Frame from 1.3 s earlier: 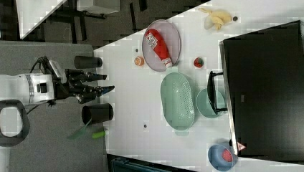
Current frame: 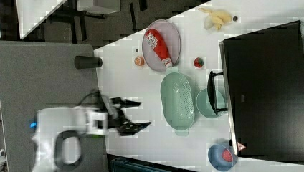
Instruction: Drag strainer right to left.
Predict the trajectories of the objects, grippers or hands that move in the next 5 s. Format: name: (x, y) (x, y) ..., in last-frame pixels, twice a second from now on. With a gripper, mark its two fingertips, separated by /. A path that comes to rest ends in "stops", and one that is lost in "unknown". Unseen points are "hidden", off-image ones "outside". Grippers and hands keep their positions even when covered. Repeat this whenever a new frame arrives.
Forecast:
green oval strainer: (178, 101) (178, 101) (177, 102) (177, 103) (170, 103) (161, 104) (153, 104) (147, 102) (139, 102) (132, 103) (129, 104)
black robot gripper: (141, 104)/(151, 123) (160, 96)/(167, 115) (172, 96)/(177, 115) (181, 100)/(185, 116) (174, 100)/(177, 117) (163, 100)/(165, 116) (153, 99)/(155, 116) (147, 98)/(148, 114) (140, 97)/(141, 113) (134, 99)/(135, 114) (131, 100)/(132, 115)

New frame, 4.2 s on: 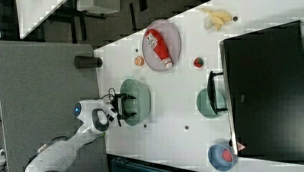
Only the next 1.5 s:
green oval strainer: (134, 102) (131, 103) (127, 104) (126, 105)
black robot gripper: (136, 98)/(137, 113) (133, 99)/(134, 114) (129, 100)/(131, 115) (123, 96)/(126, 111)

